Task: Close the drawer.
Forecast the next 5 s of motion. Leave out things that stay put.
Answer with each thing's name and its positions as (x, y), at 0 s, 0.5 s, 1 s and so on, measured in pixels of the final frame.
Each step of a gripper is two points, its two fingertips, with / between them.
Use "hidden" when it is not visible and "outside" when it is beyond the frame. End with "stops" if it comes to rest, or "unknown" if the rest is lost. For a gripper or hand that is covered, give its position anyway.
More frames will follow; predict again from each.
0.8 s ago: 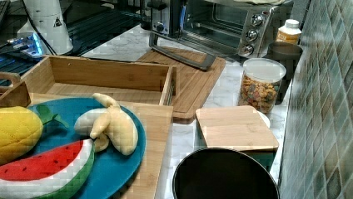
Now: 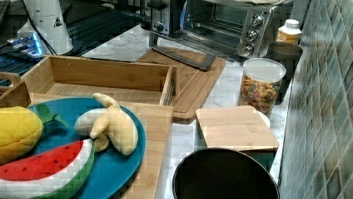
wooden drawer: (100, 87) (100, 87) (100, 87) (100, 87) (100, 87) (100, 87) (99, 89) (97, 92) (92, 101) (80, 122) hidden
robot gripper: outside outside (169, 41)/(172, 41) (158, 49)/(161, 50) (148, 56)/(151, 57) (138, 61)/(141, 61) (129, 64)/(132, 65) (121, 67)/(124, 68) (112, 75)/(115, 76) (98, 93)/(101, 94) (95, 98)/(98, 99)

